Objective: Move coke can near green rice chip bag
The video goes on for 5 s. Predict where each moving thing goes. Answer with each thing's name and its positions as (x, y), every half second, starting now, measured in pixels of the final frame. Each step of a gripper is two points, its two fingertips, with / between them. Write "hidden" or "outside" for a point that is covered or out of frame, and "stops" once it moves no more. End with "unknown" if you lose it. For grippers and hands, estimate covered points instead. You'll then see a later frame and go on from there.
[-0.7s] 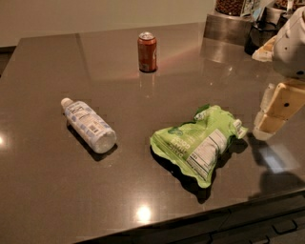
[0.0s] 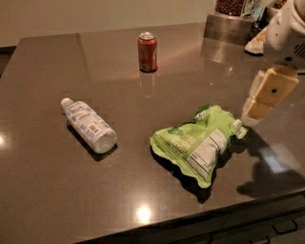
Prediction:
red coke can: (147, 52) (147, 52) (147, 52) (147, 52) (147, 52) (147, 52) (147, 52) (147, 52) (148, 52) (152, 51) (161, 51)
robot gripper: (247, 122)/(246, 49) (216, 104)/(230, 44) (187, 91)/(210, 41) (160, 79)/(189, 38) (146, 66)/(175, 31) (137, 61)/(165, 30) (130, 59)/(157, 30) (132, 56)/(151, 35) (136, 51)/(148, 37) (142, 49)/(151, 37) (151, 49)/(161, 37)

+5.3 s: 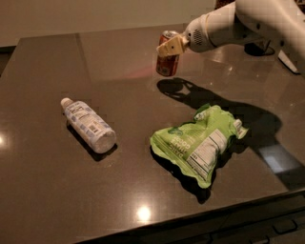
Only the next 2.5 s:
red coke can: (168, 53) (174, 63) (178, 72) (180, 81) (182, 87) (183, 91)
robot gripper: (159, 51)/(169, 39) (164, 61)/(175, 47) (168, 71)/(179, 56) (169, 80)/(182, 65) (171, 87)/(183, 72) (172, 92)/(184, 76)

